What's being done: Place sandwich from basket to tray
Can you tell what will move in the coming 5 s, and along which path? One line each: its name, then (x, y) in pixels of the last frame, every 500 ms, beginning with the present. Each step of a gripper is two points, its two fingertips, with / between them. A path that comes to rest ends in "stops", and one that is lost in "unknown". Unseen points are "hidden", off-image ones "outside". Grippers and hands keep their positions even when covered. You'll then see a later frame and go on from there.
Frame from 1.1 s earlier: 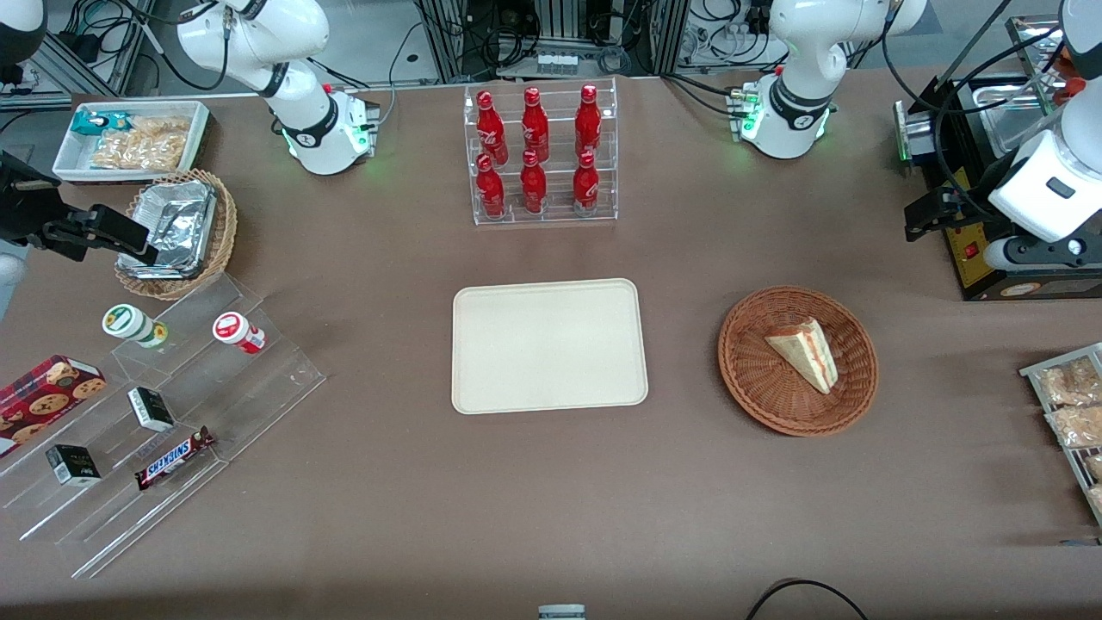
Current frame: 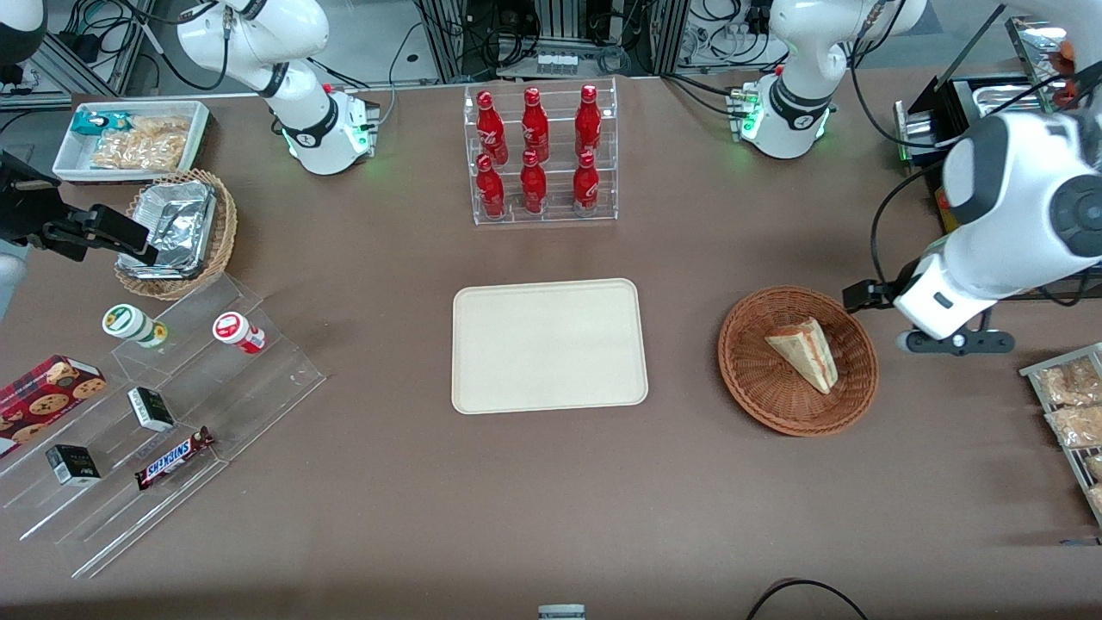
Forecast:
triangular sandwich: (804, 353) (804, 353) (804, 353) (804, 353) (806, 358) (812, 366) (762, 364) (713, 372) hidden (554, 351) (543, 347)
gripper: (851, 308)/(910, 307) (819, 337)/(868, 326) (805, 352)/(835, 319) (796, 355)/(823, 320) (793, 356)/(812, 330) (807, 355)/(813, 348) (767, 345)/(774, 341) (666, 353)/(674, 351) (591, 340)/(598, 338) (550, 332)/(557, 331) (541, 328)/(548, 327)

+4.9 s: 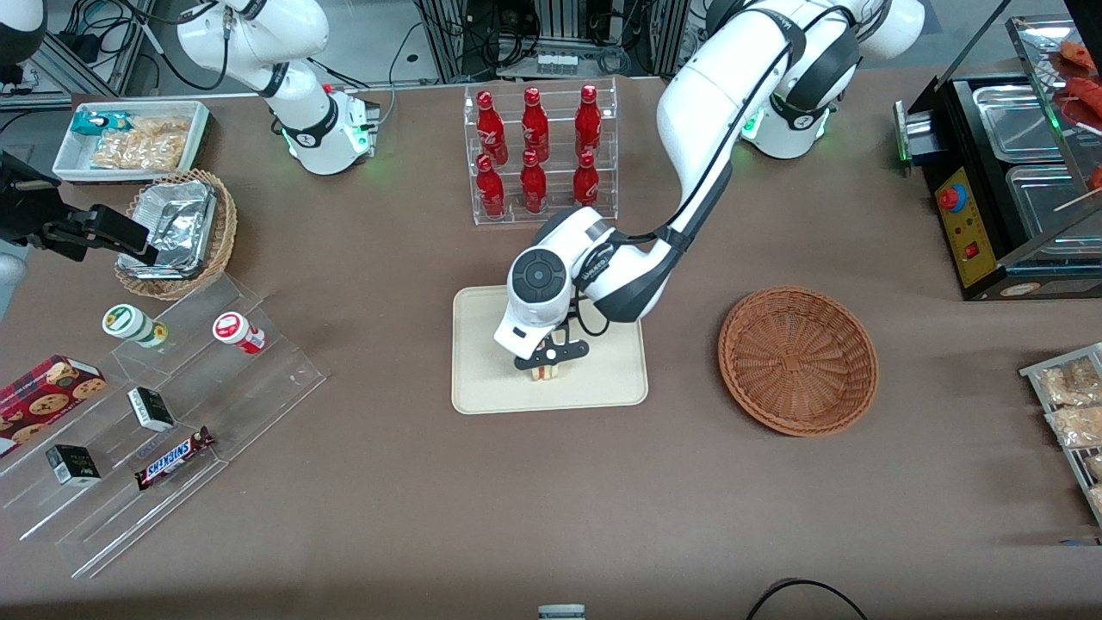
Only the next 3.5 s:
gripper: (540, 328)/(547, 326) (540, 331)/(554, 328) (525, 343)/(571, 331) (592, 355)/(642, 335) (691, 354)/(744, 339) (784, 316)/(843, 307) (869, 272)/(934, 265) (906, 234)/(976, 226)

